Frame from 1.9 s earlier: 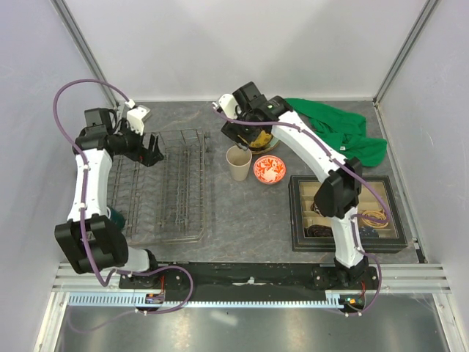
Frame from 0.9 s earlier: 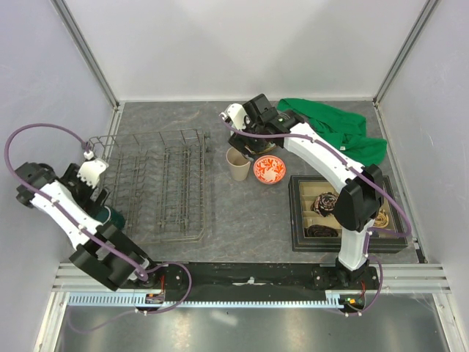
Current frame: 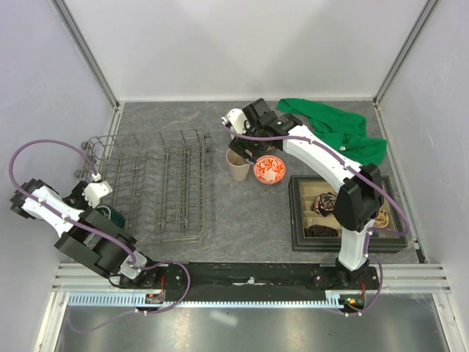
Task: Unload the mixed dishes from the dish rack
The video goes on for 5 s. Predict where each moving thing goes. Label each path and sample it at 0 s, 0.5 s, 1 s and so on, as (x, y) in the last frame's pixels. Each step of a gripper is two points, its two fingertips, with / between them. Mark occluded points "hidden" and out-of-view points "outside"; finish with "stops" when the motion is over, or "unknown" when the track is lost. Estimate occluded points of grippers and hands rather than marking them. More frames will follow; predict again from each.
dark green mug: (112, 219) (112, 218) (111, 218) (110, 217) (108, 216) (108, 215) (107, 211) (104, 196) (113, 185) (133, 166) (150, 153)
robot's left gripper: (88, 208)/(102, 228) (95, 210)/(108, 229) (96, 203)/(109, 222) (99, 201)/(111, 219) (96, 202)/(107, 220) (96, 204)/(106, 223) (97, 204)/(107, 222) (88, 183)/(101, 201) (98, 175)/(112, 192) (119, 156)/(132, 172) (138, 140)/(149, 153)
robot's right gripper: (246, 161)/(257, 145) (246, 161)/(257, 145) (246, 162)/(257, 146) (246, 163)/(257, 146) (247, 164)/(258, 148) (248, 165)/(259, 149) (248, 165)/(259, 149) (248, 165)/(259, 149) (248, 165)/(259, 149) (244, 156)/(256, 139) (237, 143)/(251, 128)

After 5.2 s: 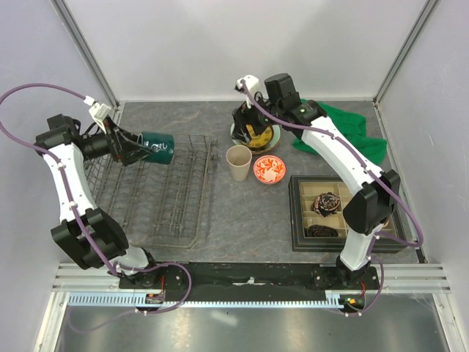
dark green mug: (157, 147) (160, 142) (161, 129) (171, 120) (183, 122) (195, 124) (202, 127) (203, 128) (203, 130) (208, 133) (216, 136)
robot's left gripper: (144, 140)/(153, 150) (150, 136)/(156, 141) (150, 123)/(156, 128) (162, 117)/(165, 117) (182, 117)/(181, 115) (191, 119)/(189, 117) (197, 124)/(194, 122) (198, 126)/(195, 125) (197, 128)/(195, 126) (192, 128)/(191, 127) (187, 125)/(188, 126)
robot's right gripper: (232, 136)/(245, 122) (221, 126)/(230, 115) (220, 125)/(229, 114) (223, 122)/(231, 110) (220, 120)/(228, 108) (215, 121)/(222, 111) (211, 124)/(217, 115) (209, 126)/(210, 124) (209, 125)/(209, 124) (215, 126)/(215, 126) (223, 130)/(224, 130)

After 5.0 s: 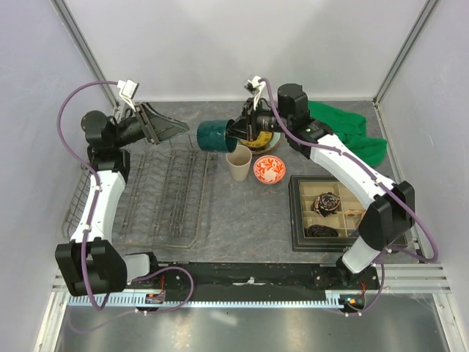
dark green mug: (217, 136) (242, 157) (264, 180) (263, 194) (257, 197) (253, 196) (253, 197) stops
robot's left gripper: (186, 124)/(188, 126) (177, 132)/(188, 139) (171, 141)/(186, 150) (168, 144)/(183, 154) (168, 146)/(183, 156) (168, 148)/(183, 159) (168, 148)/(183, 159) (168, 150)/(184, 161) stops
robot's right gripper: (225, 131)/(226, 131) (253, 146)/(253, 145) (271, 173)/(272, 172) (270, 187)/(270, 186) (262, 190)/(262, 189) (259, 189)/(259, 188) (259, 189)/(259, 188) (258, 189)/(259, 188) (258, 189)/(259, 188) (260, 192)/(260, 191) (258, 193)/(260, 188)

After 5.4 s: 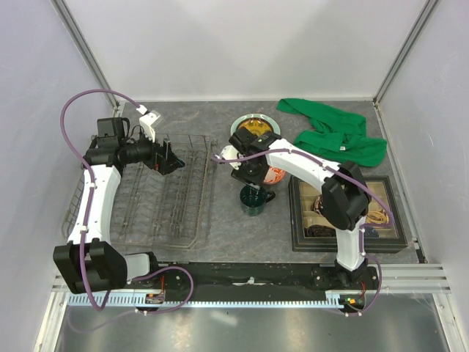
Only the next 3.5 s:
robot's left gripper: (169, 152)/(184, 163) (167, 151)/(183, 163) (155, 141)/(176, 150) (149, 136)/(172, 142) (150, 123)/(172, 131) (148, 114)/(171, 120) stops
robot's right gripper: (254, 189)/(258, 180) (251, 171)/(263, 150) (281, 118)/(306, 103) (310, 101)/(340, 99) (318, 97)/(349, 99) (317, 104)/(348, 106) stops

